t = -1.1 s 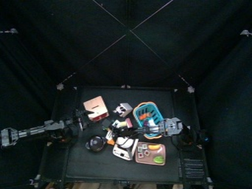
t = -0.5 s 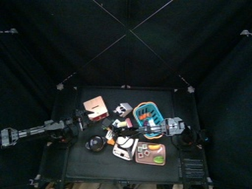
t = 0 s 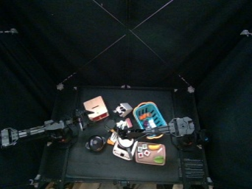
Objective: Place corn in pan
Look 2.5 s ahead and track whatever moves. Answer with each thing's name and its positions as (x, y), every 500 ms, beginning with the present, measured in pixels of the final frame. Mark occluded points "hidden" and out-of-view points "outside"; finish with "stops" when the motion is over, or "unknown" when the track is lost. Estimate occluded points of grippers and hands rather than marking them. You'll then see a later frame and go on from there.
green toy corn: hidden (119, 140) (124, 140) stops
robot's right gripper: (110, 132) (120, 142) (126, 142) (126, 140) (126, 137) (126, 136)

